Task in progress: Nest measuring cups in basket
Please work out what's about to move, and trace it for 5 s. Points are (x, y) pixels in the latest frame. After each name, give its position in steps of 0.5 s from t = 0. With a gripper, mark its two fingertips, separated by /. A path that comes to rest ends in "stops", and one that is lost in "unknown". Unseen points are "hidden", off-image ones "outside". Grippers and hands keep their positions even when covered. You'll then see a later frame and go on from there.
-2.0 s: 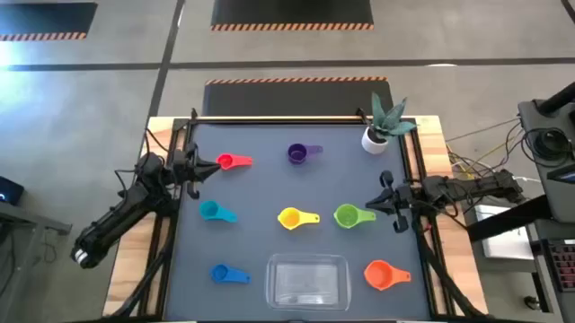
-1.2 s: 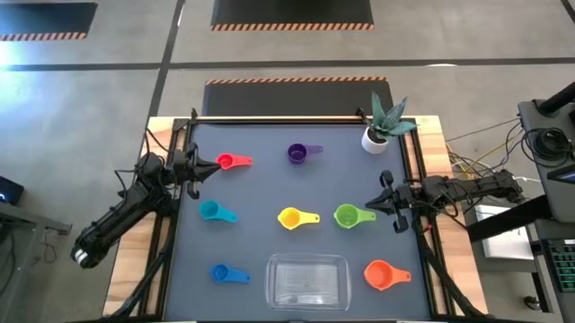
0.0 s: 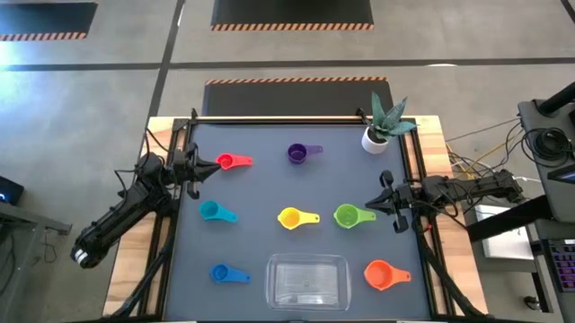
robot's right gripper: (364, 207)/(364, 207) (364, 207)/(364, 207) (364, 207)/(364, 207) (364, 207)/(364, 207) (364, 207)/(364, 207) (364, 207)/(364, 207) (364, 207)/(364, 207) (364, 207)/(364, 207) (364, 207)/(364, 207) (364, 207)/(364, 207) (372, 198)/(372, 197)

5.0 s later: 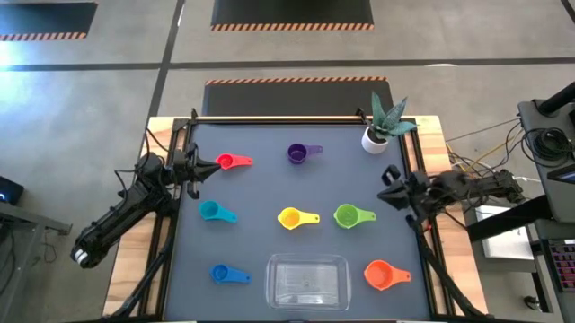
green measuring cup: (352, 215) (352, 215) (352, 215) (351, 215) (350, 215) (349, 214) (348, 214) (348, 214) (348, 213) (347, 213) (356, 227)
robot's right gripper: (372, 198)/(372, 197) (365, 188)/(365, 188) (367, 204)/(367, 201) (370, 210)/(372, 198) (367, 219)/(369, 203) (362, 222)/(364, 203) (357, 224)/(359, 205) (356, 228)/(359, 210) (354, 223)/(355, 214) (359, 219)/(360, 213) (370, 238)/(370, 232)

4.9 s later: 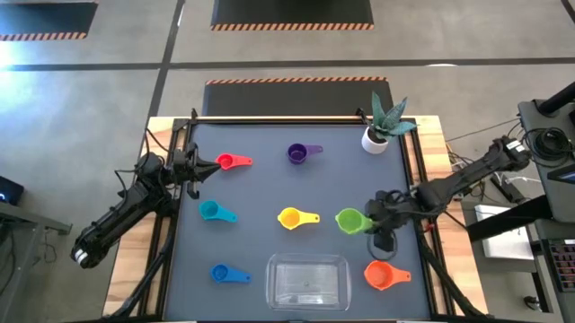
green measuring cup: (354, 222) (366, 247) (379, 268) (386, 274) stops
robot's left gripper: (222, 166)/(222, 166) (222, 166)/(222, 166) (222, 166)/(222, 166) (222, 166)/(222, 166) (222, 166)/(222, 166) (222, 166)/(222, 166) (222, 166)/(222, 166) (222, 166)/(222, 166) (219, 163)/(219, 163) (209, 142)/(209, 142) (252, 140)/(252, 140)
robot's right gripper: (366, 233)/(367, 226) (382, 262)/(381, 256) (399, 282)/(398, 274) (403, 281)/(403, 273) (406, 285)/(407, 271) (371, 242)/(373, 227) (336, 199)/(337, 185) (344, 207)/(346, 193) (354, 231)/(354, 216) (361, 232)/(361, 217) (359, 231)/(361, 215)

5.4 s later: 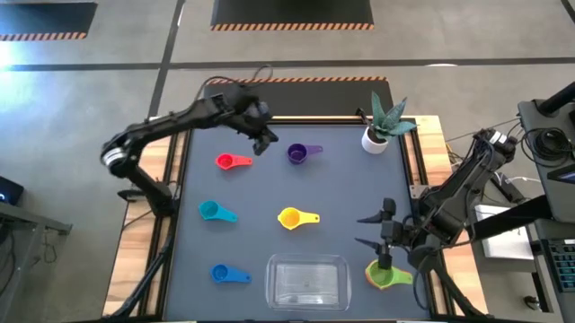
robot's left gripper: (278, 140)/(278, 140) (286, 151)/(286, 151) (285, 151)/(285, 151) (290, 143)/(292, 152) (294, 138)/(297, 149) (298, 144)/(300, 154) (295, 143)/(297, 153) (289, 154)/(290, 164) (295, 164)/(293, 175) (293, 165)/(290, 176) (299, 156)/(297, 167)
robot's right gripper: (356, 239)/(358, 224) (343, 259)/(339, 242) (330, 226)/(331, 211) (331, 222)/(332, 208) stops

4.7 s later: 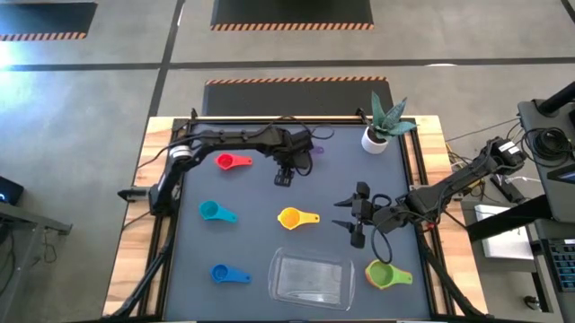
purple measuring cup: (304, 153) (304, 153) (301, 150) (296, 156) (288, 174) (288, 190) (290, 199) (292, 208) (299, 218) (306, 226) (306, 229)
robot's left gripper: (295, 162)/(292, 173) (297, 154)/(294, 165) (293, 159)/(293, 160) (289, 169)/(289, 169) (284, 185)/(284, 185) (277, 205)/(277, 205) (279, 219)/(279, 219) (281, 224)/(281, 224) (285, 229)/(285, 229) (293, 240)/(293, 240) (292, 243)/(292, 243)
robot's right gripper: (333, 220)/(335, 206) (333, 220)/(335, 206) (332, 219)/(335, 205) (333, 218)/(335, 204) (336, 214)/(338, 199) (339, 212)/(341, 197) (337, 216)/(338, 201) (335, 215)/(336, 200) (335, 224)/(332, 207) (329, 210)/(327, 195) (315, 218)/(314, 203)

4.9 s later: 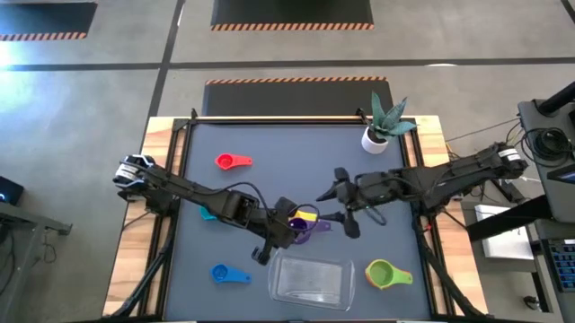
purple measuring cup: (306, 229) (305, 229) (304, 228) (303, 227) (303, 226) (310, 227) (321, 231) (323, 230) (326, 230) (332, 231) (339, 225)
robot's left gripper: (292, 242)/(292, 242) (290, 241)/(290, 241) (290, 239)/(290, 239) (290, 239)/(290, 239) (290, 237)/(289, 239) (290, 232)/(286, 239) (288, 230)/(285, 238) (281, 225)/(278, 233) (278, 219)/(275, 228) stops
robot's right gripper: (318, 216)/(316, 201) (311, 229)/(309, 209) (310, 234)/(308, 214) (311, 227)/(310, 219) (313, 226)/(312, 219) (316, 221)/(316, 217) (325, 218)/(325, 218) (338, 218)/(338, 215) (337, 218)/(341, 211) (335, 219)/(338, 213) (338, 204)/(338, 204)

